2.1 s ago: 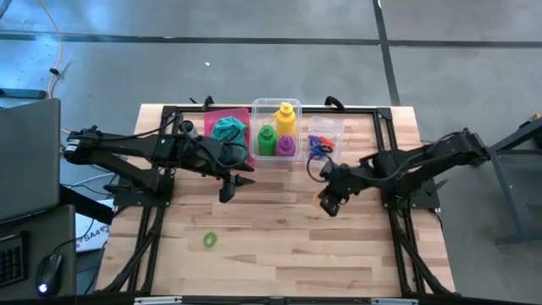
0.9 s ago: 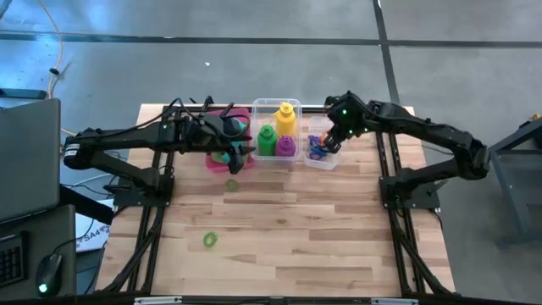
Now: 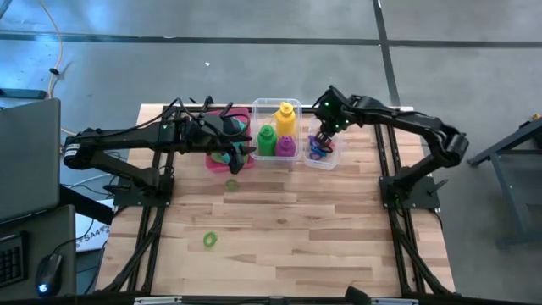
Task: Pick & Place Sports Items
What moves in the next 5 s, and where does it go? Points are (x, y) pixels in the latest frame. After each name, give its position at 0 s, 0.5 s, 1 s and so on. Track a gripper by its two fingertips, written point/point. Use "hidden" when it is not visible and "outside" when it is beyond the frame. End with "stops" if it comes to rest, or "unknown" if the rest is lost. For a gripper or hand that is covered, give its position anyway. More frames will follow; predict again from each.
robot's left gripper: (252, 139)/(256, 148) (253, 140)/(256, 149) (253, 141)/(256, 150) (253, 142)/(257, 152) (244, 156)/(247, 165) (233, 181)/(235, 191) (215, 205)/(217, 215) (199, 222)/(201, 233) (200, 233)/(203, 245) (204, 229)/(207, 240) (206, 232)/(209, 242)
robot's right gripper: (320, 130)/(321, 129) (319, 136)/(319, 136) (318, 138)/(318, 137) (321, 137)/(325, 131) (325, 127)/(330, 122) (329, 127)/(333, 123) (326, 141)/(330, 137) (322, 166)/(325, 160) (323, 185)/(325, 178) (321, 192)/(323, 184) (319, 192)/(321, 185)

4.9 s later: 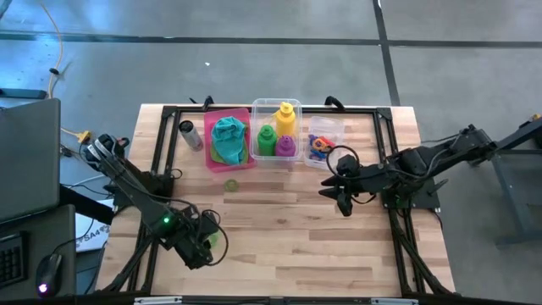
bright green ring: (210, 240) hidden hidden hidden hidden hidden hidden hidden hidden hidden (271, 182)
robot's left gripper: (207, 233)/(210, 243) (206, 232)/(210, 240) (205, 227)/(210, 234) (205, 227)/(210, 234) (204, 232)/(209, 239) (205, 238)/(205, 239) (206, 238)/(206, 238) (212, 234)/(212, 235) (232, 218)/(232, 219) (264, 197)/(264, 197) (268, 182)/(268, 182)
robot's right gripper: (320, 192)/(322, 185) (319, 190)/(321, 182) (319, 190)/(321, 182) (319, 189)/(321, 181) (319, 188)/(321, 181) (318, 188)/(321, 181) (318, 188)/(321, 181) (318, 188)/(321, 181) (318, 185)/(320, 178) (314, 179)/(317, 173) (308, 168)/(312, 165)

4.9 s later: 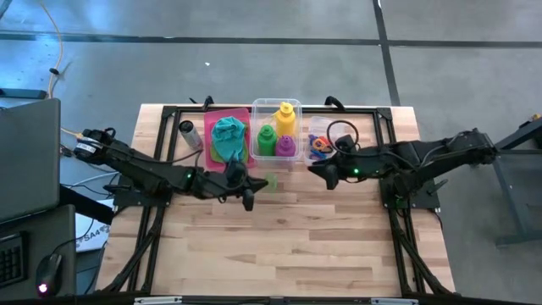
bright green ring: (271, 182) (272, 180) (273, 180) (273, 181) (273, 182) (273, 184) (273, 185) (273, 188) (274, 187) (296, 177) (320, 159)
robot's left gripper: (268, 184)/(268, 184) (269, 180)/(269, 180) (270, 181)/(270, 181) (270, 183)/(270, 183) (270, 186)/(270, 186) (270, 188)/(270, 188) (270, 189)/(270, 190) (270, 191)/(271, 200) (268, 194)/(269, 203) (264, 190)/(266, 198) (262, 182)/(265, 190)
robot's right gripper: (309, 168)/(313, 165) (297, 177)/(301, 175) (282, 182)/(286, 181) (276, 182)/(280, 180) (270, 185)/(274, 184) (270, 187)/(271, 187) (270, 188)/(270, 188) (270, 190)/(270, 190) (272, 190)/(272, 189) (293, 180)/(294, 179) (319, 161)/(319, 161)

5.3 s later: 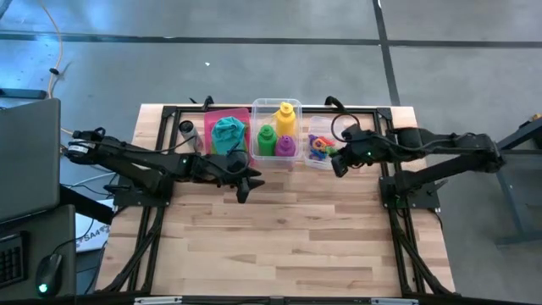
bright green ring: (331, 152) (337, 137) hidden hidden hidden hidden hidden (333, 136) stops
robot's left gripper: (262, 175)/(265, 183) (254, 156)/(258, 164) (249, 148)/(253, 156) (249, 150)/(253, 158) (249, 150)/(253, 158) (249, 151)/(254, 158) (242, 158)/(246, 166) (233, 167)/(237, 177) (230, 190)/(231, 201) (226, 194)/(227, 204) (229, 185)/(230, 195)
robot's right gripper: (329, 155)/(330, 155) (334, 140)/(335, 140) (330, 137)/(330, 136) (325, 133)/(326, 132) (327, 130)/(329, 128) (326, 130)/(330, 126) (330, 120)/(335, 116) (338, 114)/(343, 110) (341, 115)/(345, 112) (344, 123)/(346, 119) (356, 125)/(357, 120)

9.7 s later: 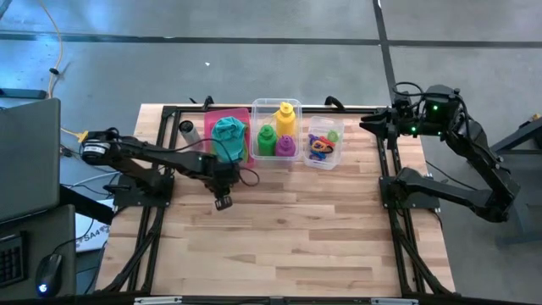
olive green ring: hidden hidden hidden hidden (275, 154) (289, 139) (300, 127) (303, 129) (306, 130) (306, 134) (306, 139)
robot's left gripper: (227, 194)/(227, 194) (236, 194)/(236, 195) (257, 188)/(257, 189) (268, 175)/(268, 175) (273, 158)/(273, 158) (289, 149)/(289, 149) (301, 129)/(301, 129) (303, 133)/(303, 134) (306, 131)/(306, 131) (306, 136)/(306, 136) (305, 145)/(305, 146)
robot's right gripper: (359, 124)/(360, 119) (359, 124)/(360, 120) (359, 125)/(360, 121) (359, 128)/(360, 123) (355, 128)/(356, 125) (350, 128)/(350, 125) (345, 129)/(346, 125) (330, 132)/(331, 128) (317, 134)/(317, 129) (312, 134)/(312, 128) (300, 145)/(300, 139)

